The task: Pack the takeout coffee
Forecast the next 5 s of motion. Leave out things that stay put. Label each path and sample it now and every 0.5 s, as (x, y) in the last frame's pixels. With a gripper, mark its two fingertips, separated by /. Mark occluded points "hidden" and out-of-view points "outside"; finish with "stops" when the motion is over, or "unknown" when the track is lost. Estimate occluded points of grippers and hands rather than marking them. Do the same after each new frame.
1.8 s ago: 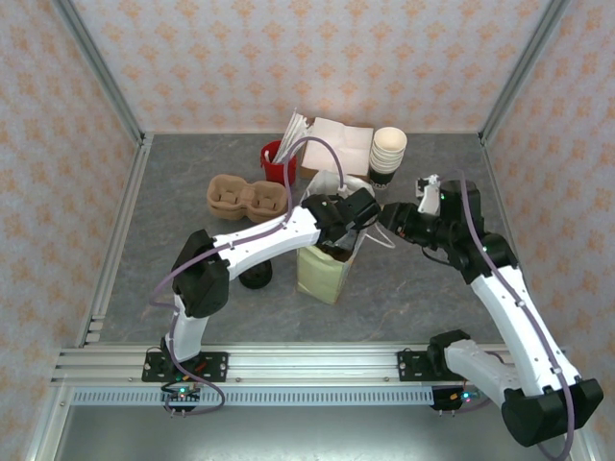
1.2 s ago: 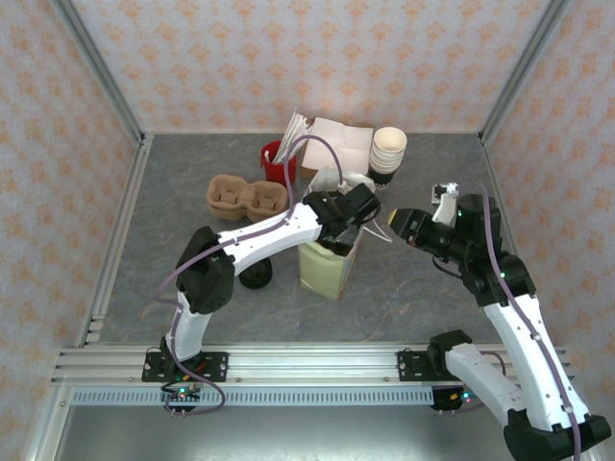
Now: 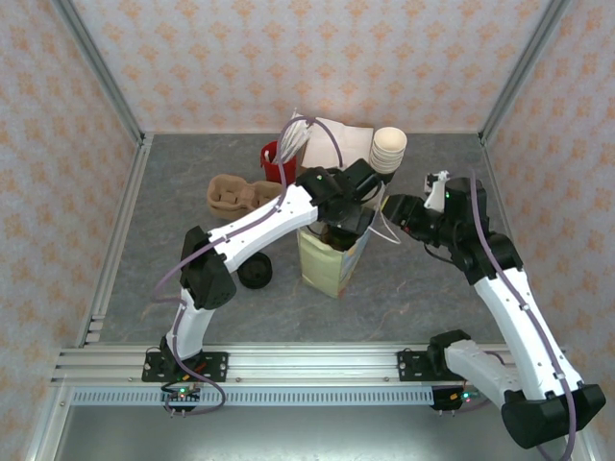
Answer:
green and white paper bag: (335, 235) (335, 235) (335, 235) (335, 231) (335, 229) (335, 229) (332, 229) (322, 227) (315, 225) stops
coffee cup with black lid: (342, 230) (342, 230) (342, 230) (339, 225) (337, 222) (338, 222) (335, 222) (328, 224) (320, 223) (317, 223) (315, 223)
brown pulp cup carrier: (338, 240) (338, 240) (338, 240) (336, 241) (336, 241) (337, 242) (334, 242) (325, 238) (318, 235) stops
robot's left gripper: (324, 211)/(359, 222) (322, 204)/(359, 214) (319, 185)/(359, 193) (270, 145)/(312, 140) (262, 151)/(303, 146) (262, 154)/(302, 149) (245, 149)/(279, 139) (246, 150)/(273, 145) (251, 154)/(271, 152) (263, 156)/(267, 156) (263, 146)/(264, 146)
robot's right gripper: (383, 205)/(393, 212) (381, 188)/(392, 197) (375, 188)/(387, 199) (369, 196)/(369, 197) (369, 193)/(369, 193) (368, 196)/(368, 196) (366, 195)/(366, 195) (358, 190)/(358, 190) (346, 189)/(347, 190) (338, 175)/(346, 180) (353, 168)/(363, 173)

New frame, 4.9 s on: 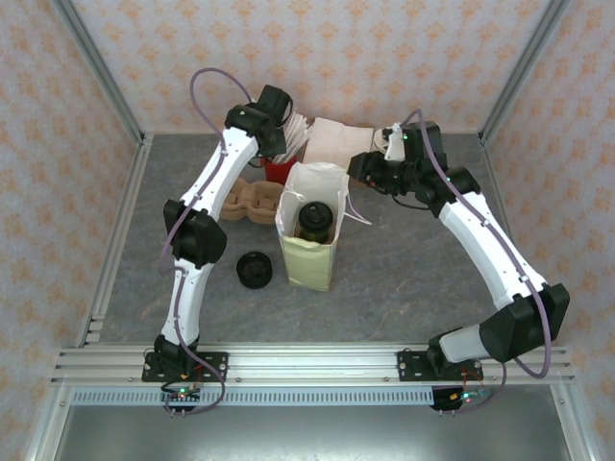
white wrapped straw: (282, 144) (263, 121) (299, 163) (306, 220) (301, 221) stops
robot's left gripper: (264, 149)/(265, 149) (252, 122)/(253, 122) (288, 162)/(288, 162) (280, 205)/(290, 211) (242, 194)/(269, 204) (214, 213)/(242, 217) (210, 218)/(237, 221) stops
robot's right gripper: (348, 169)/(357, 174) (375, 146)/(387, 151) (373, 121)/(385, 128) (357, 111)/(368, 118) (337, 124)/(348, 128) (330, 129)/(341, 132) (321, 142)/(332, 144) (326, 151)/(339, 152) (327, 151)/(345, 152) (330, 158)/(348, 160) (334, 158)/(344, 159)

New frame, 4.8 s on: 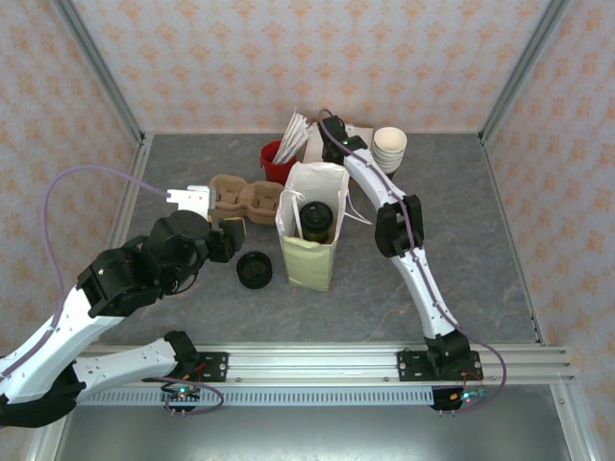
white paper napkin: (338, 147) (338, 147) (334, 114) (331, 86) (324, 125) (316, 180) (316, 190) (314, 207) (311, 215) (308, 222) (308, 224)
robot's left gripper: (211, 218)/(238, 220) (216, 221)/(241, 223) (214, 222)/(242, 223) (224, 215)/(262, 217) (238, 199)/(280, 202) (235, 198)/(276, 199) (234, 202)/(275, 204) (235, 201)/(275, 203) (230, 202)/(270, 203) (223, 201)/(264, 202) (189, 187)/(234, 184)
robot's right gripper: (333, 158)/(346, 160) (337, 155)/(341, 155) (340, 118)/(340, 118) (347, 84)/(347, 84) (340, 134)/(340, 134) (331, 184)/(331, 184) (319, 197)/(333, 207) (325, 175)/(337, 181) (309, 194)/(317, 196) (304, 185)/(313, 188) (371, 149)/(392, 155)

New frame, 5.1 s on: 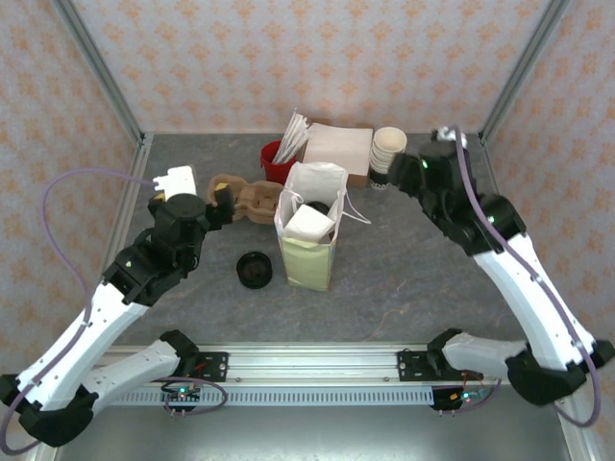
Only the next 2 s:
robot's left gripper: (174, 192)/(219, 186) (151, 244)/(187, 231) (164, 234)/(199, 224) (179, 216)/(213, 210) (179, 216)/(212, 210)
robot's right gripper: (400, 160)/(426, 168) (427, 221)/(463, 232) (417, 216)/(450, 224) stops

